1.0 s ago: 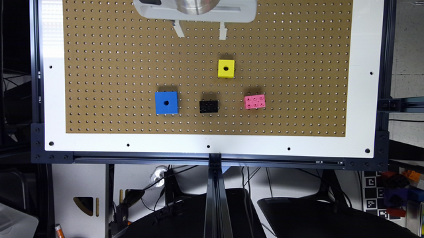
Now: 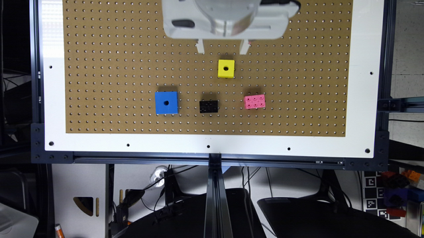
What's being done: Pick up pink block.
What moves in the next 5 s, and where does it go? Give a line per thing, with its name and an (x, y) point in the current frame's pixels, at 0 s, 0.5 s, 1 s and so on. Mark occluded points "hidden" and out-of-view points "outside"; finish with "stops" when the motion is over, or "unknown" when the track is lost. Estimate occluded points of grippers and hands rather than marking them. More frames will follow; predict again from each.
gripper: (221, 47) (239, 74) (266, 78) (263, 81) (258, 88) (259, 94) (256, 96) (257, 102) stops

